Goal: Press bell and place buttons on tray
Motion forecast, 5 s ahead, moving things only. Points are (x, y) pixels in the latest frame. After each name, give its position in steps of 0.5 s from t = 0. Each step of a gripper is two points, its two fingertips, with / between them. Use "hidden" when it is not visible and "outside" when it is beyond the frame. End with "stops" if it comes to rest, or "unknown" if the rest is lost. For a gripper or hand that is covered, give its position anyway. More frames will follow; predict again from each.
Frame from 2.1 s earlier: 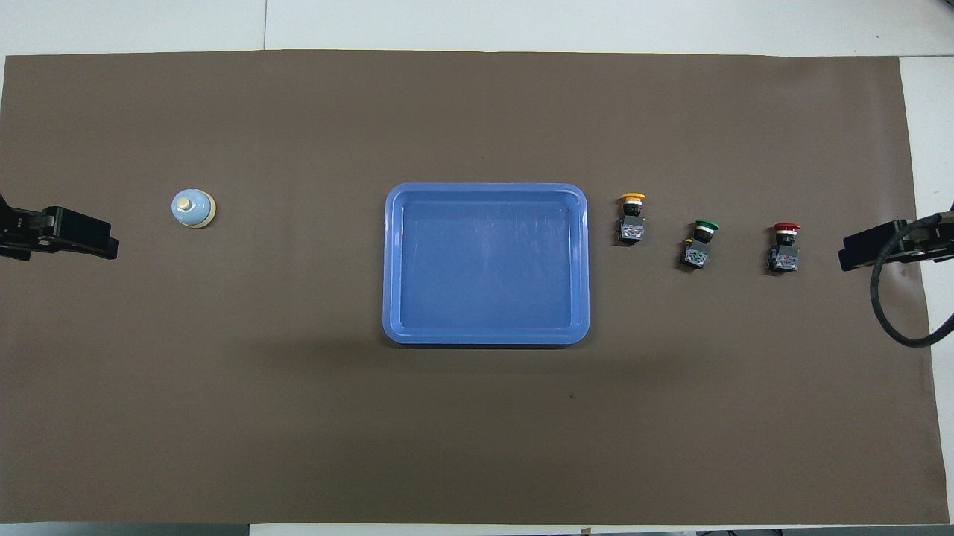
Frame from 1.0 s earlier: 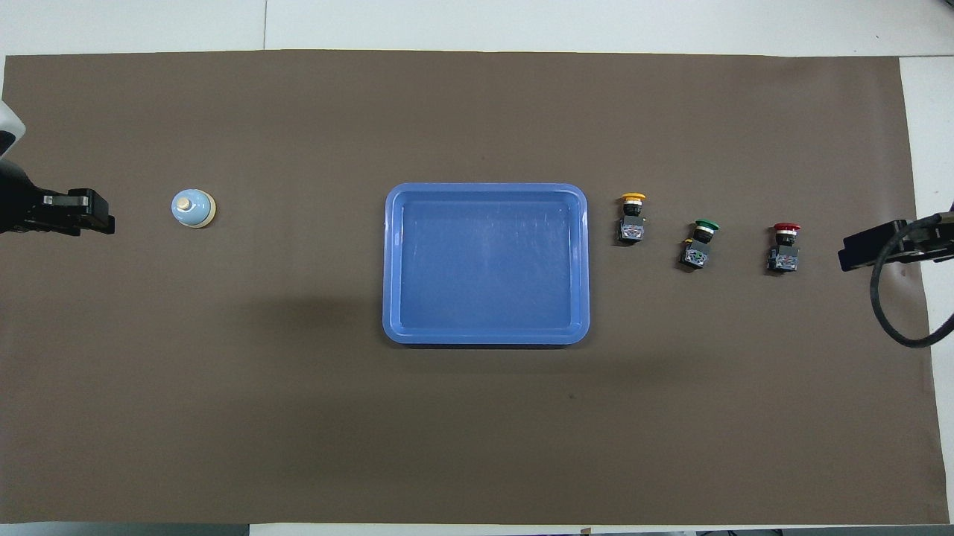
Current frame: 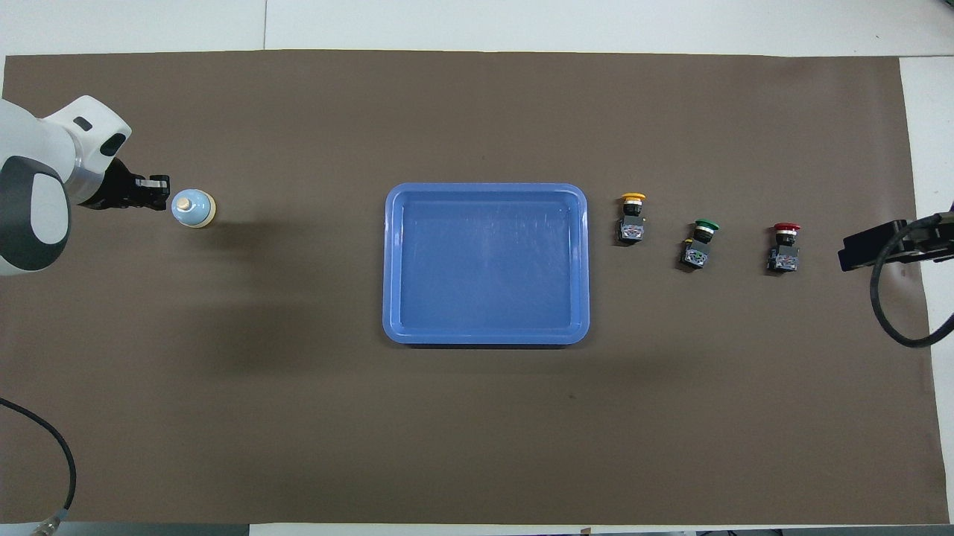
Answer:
robot's left gripper: (157, 198)/(157, 198) (168, 191)/(167, 191) (175, 188)/(175, 188) (167, 189)/(166, 189) (76, 201)/(50, 204) (59, 240)/outside (75, 258)/outside stops
robot's right gripper: (935, 251)/(849, 259) (935, 251)/(849, 259) (935, 251)/(849, 259) (937, 251)/(850, 259) (938, 251)/(851, 259) (939, 251)/(852, 259) (940, 240)/(855, 246) (906, 244)/(833, 245) (847, 240)/(787, 240) (823, 240)/(768, 238) (814, 242)/(761, 240)

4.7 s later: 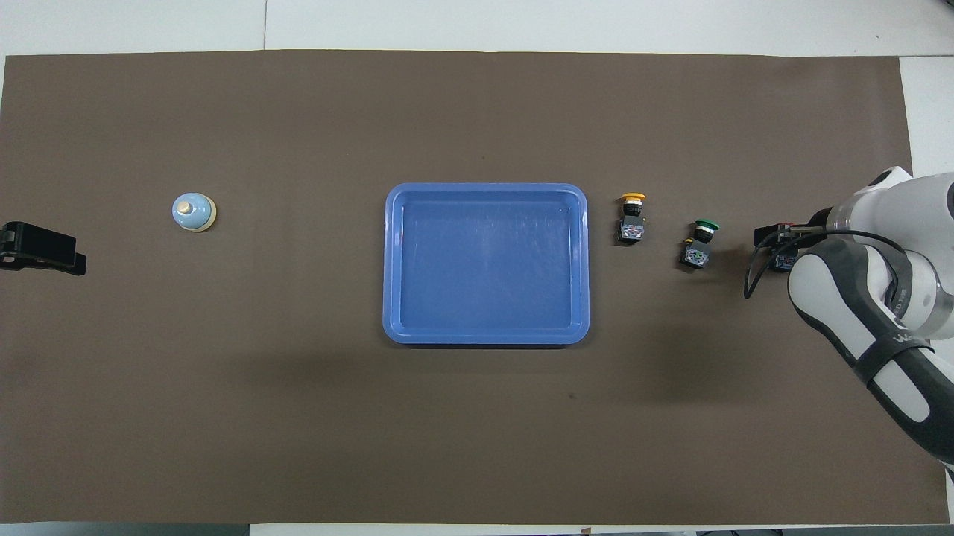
red push button: (784, 247) (784, 247) (784, 247) (785, 244) (787, 232) hidden (549, 247) (545, 254) stops
robot's right gripper: (814, 240)/(761, 239) (814, 243)/(762, 240) (812, 243)/(762, 242) (793, 248)/(769, 248) (795, 226)/(770, 227) (681, 212)/(653, 210) (580, 237)/(553, 237) (560, 252)/(536, 252) (555, 261)/(531, 262) (576, 253)/(523, 249) (672, 217)/(615, 201)

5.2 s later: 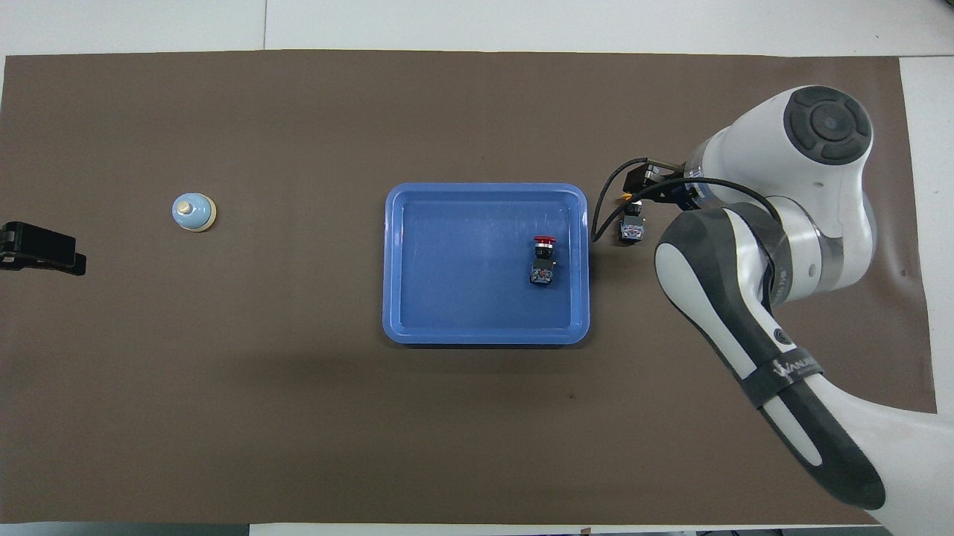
green push button: hidden (701, 244) (701, 244) (701, 244) (701, 242) (692, 226) (645, 197) hidden hidden hidden hidden
robot's right gripper: (697, 212)/(641, 194) (735, 228)/(682, 210) (726, 245)/(676, 229) (715, 250)/(676, 238) (705, 246)/(684, 241) (703, 215)/(678, 210) (626, 201)/(600, 196) (529, 241)/(504, 237) (498, 259)/(476, 255) (503, 266)/(474, 261) (523, 264)/(471, 255)

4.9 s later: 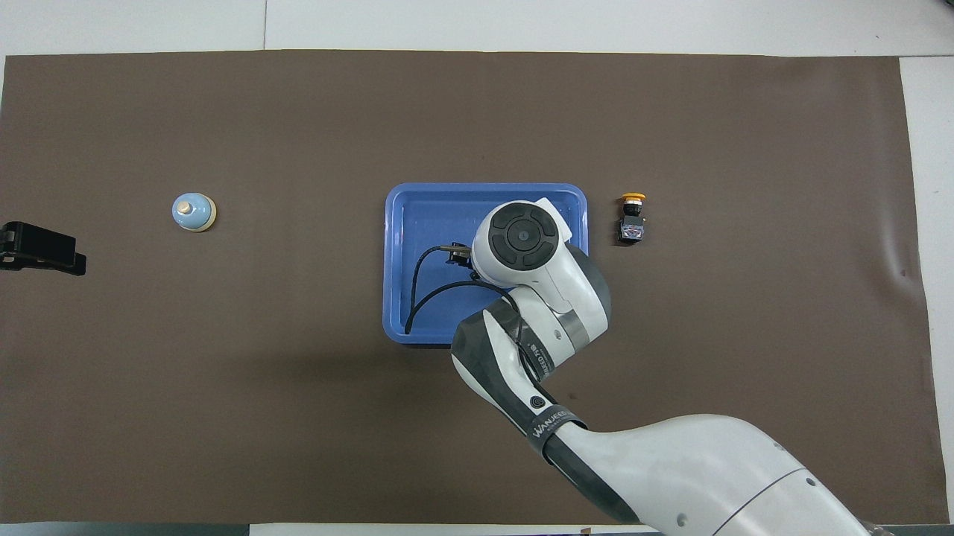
yellow push button: (632, 217) (632, 217) (632, 217) (632, 217) (632, 217) (632, 216) (626, 197) hidden hidden hidden hidden
robot's right gripper: (520, 267)/(469, 258) (586, 234)/(528, 217) (677, 210)/(620, 196) (668, 217)/(615, 208) (653, 223)/(609, 218) (642, 223)/(619, 221) (634, 202)/(610, 201) (509, 234)/(484, 235) (452, 264)/(429, 267) (451, 275)/(428, 278) (463, 272)/(412, 275)

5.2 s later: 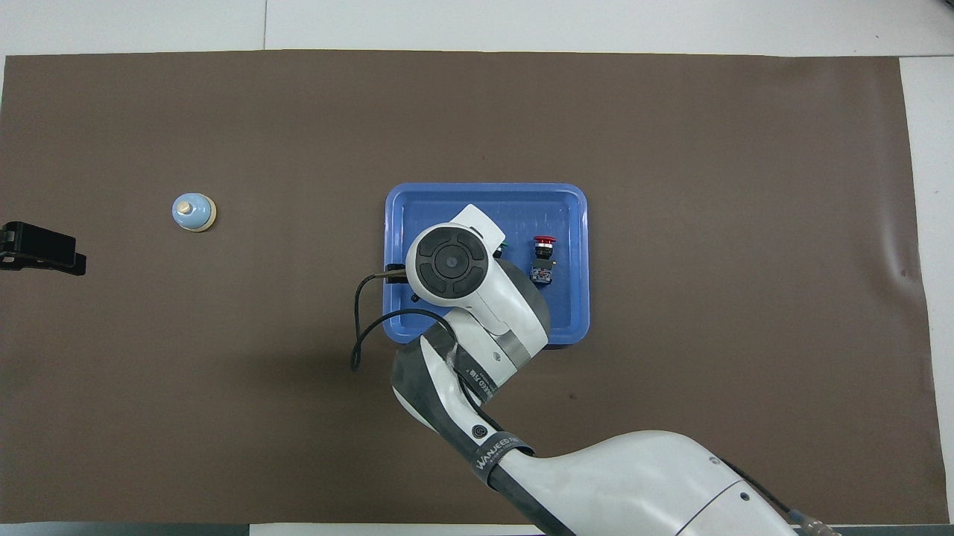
robot's left gripper: (71, 262)/outside (71, 262)/outside (71, 262)/outside (71, 262)/outside (71, 262)/outside (71, 262)/outside (71, 262)/outside (80, 243)/(3, 249) (87, 198)/(77, 200) (148, 177)/(147, 177) (171, 187)/(171, 187)
robot's right gripper: (464, 271)/(410, 273) (529, 237)/(470, 232) (700, 192)/(632, 188) (808, 209)/(733, 215) (942, 253)/(854, 258) (952, 251)/(864, 254) stops

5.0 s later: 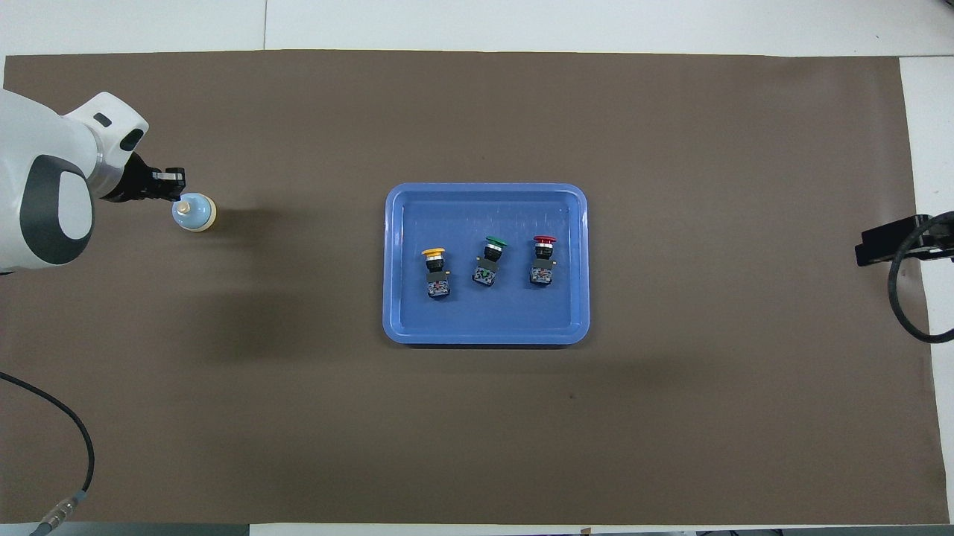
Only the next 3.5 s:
robot's left gripper: (172, 187)/(171, 187) (177, 200)/(177, 200) (178, 200)/(178, 200) (130, 199)/(96, 204) (77, 233)/outside (83, 247)/(2, 254) (101, 251)/(20, 254) (97, 260)/(15, 263)

